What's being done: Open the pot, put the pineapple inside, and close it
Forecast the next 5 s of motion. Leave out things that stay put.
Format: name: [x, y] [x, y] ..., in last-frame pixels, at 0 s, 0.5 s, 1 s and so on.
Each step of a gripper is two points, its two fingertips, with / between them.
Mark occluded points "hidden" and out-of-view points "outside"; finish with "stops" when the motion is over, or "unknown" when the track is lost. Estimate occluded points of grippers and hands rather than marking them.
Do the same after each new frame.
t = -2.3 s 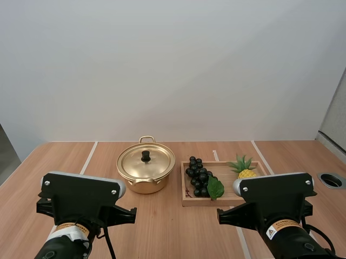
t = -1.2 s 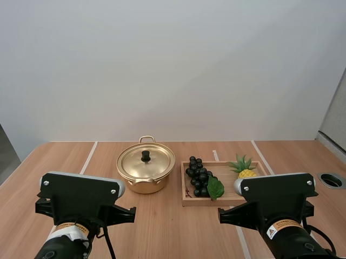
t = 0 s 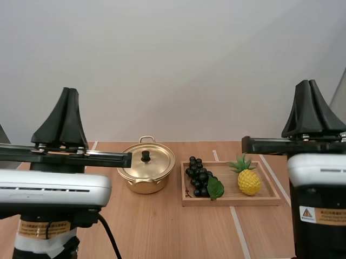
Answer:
robot's left gripper: [71, 92]/[71, 92] outside outside outside outside [125, 77]/[125, 77] [136, 114]/[136, 114] [132, 146]/[146, 152] [139, 146]/[157, 153] [139, 149]/[157, 155] [141, 153]/[158, 159]
robot's right gripper: [308, 83]/[308, 83] outside outside outside [287, 29]/[287, 29] [274, 90]/[274, 90] [264, 131]/[264, 131] [262, 138]/[262, 138] [262, 137]/[262, 137] [258, 138]/[258, 138] [258, 138]/[258, 138]

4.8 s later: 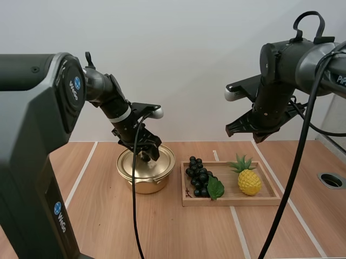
gold pot lid with black knob: [146, 161] [146, 161] [142, 124] [138, 88] [134, 47] [127, 0] hidden hidden hidden hidden hidden
robot's left gripper: [141, 154]/[158, 160] [147, 155]/[154, 158] [148, 137]/[155, 139] [143, 97]/[151, 101] [132, 22]/[143, 28] outside outside outside outside outside outside
robot's right gripper: [258, 138]/[258, 138] [258, 137]/[258, 137] [265, 134]/[265, 134] [271, 134]/[271, 134] [270, 140]/[270, 140] [255, 144]/[286, 140] [240, 138]/[269, 136] [237, 155]/[264, 154] [236, 166]/[264, 164] [237, 180]/[263, 177] [245, 186]/[270, 184]

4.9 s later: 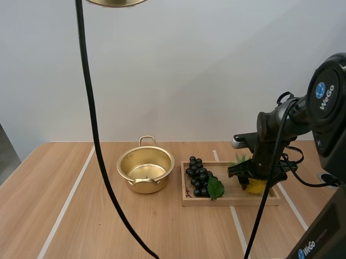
yellow toy pineapple: [250, 176] [251, 167] [252, 157] [255, 136] [236, 72] [162, 67] [142, 118] [146, 142] [151, 163] [150, 165] [150, 167]
robot's right gripper: [244, 186]/[270, 184] [243, 181]/[269, 179] [244, 184]/[267, 182] [246, 148]/[269, 147] [233, 67]/[258, 67] [154, 80]/[176, 76] [138, 127]/[157, 121] [142, 151]/[160, 143] [148, 172]/[164, 163] stops

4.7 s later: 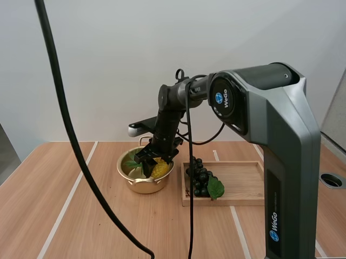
gold pot lid with black knob: hidden hidden hidden hidden hidden hidden hidden hidden [140, 110] [142, 137] [143, 147]
robot's left gripper: outside outside outside outside outside outside outside [130, 42]/[141, 46] [140, 99]/[149, 102] [143, 130]/[151, 132] [144, 144]/[151, 146]
robot's right gripper: [147, 174]/[164, 166] [147, 174]/[165, 165] [147, 168]/[164, 159] [134, 128]/[152, 120] [156, 93]/[164, 90] [232, 40]/[232, 40] [247, 61]/[247, 61] [245, 105]/[245, 105] [242, 120]/[242, 120] stops

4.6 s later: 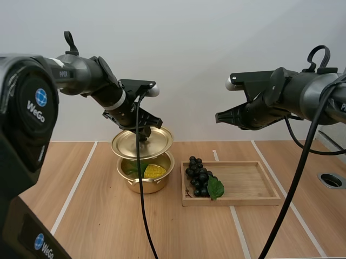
gold pot lid with black knob: [142, 142] [143, 148] [145, 154] [146, 161] stops
robot's left gripper: [143, 133]/[151, 135] [144, 145]/[152, 147] [146, 146]/[153, 148] [146, 151]/[155, 153] [142, 150]/[159, 155] [143, 144]/[159, 149] [144, 97]/[145, 97] [126, 64]/[126, 64] [94, 63]/[94, 63] [90, 115]/[90, 115] [104, 163]/[104, 163]
robot's right gripper: [242, 123]/[242, 123] [242, 123]/[242, 123] [242, 123]/[242, 123] [242, 123]/[242, 123] [242, 123]/[242, 123] [242, 123]/[242, 123] [247, 107]/[247, 107] [263, 71]/[263, 71] [274, 44]/[274, 44] [253, 99]/[253, 99] [257, 159]/[257, 159]

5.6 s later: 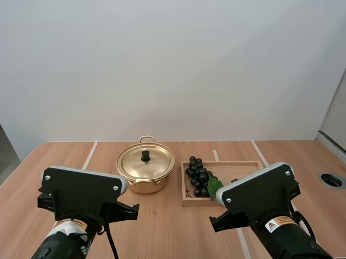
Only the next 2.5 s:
robot's right gripper: [237, 185]/[237, 185] [239, 190]/[239, 190] [239, 194]/[239, 194] [236, 193]/[236, 193] [237, 193]/[237, 193] [243, 191]/[243, 191]

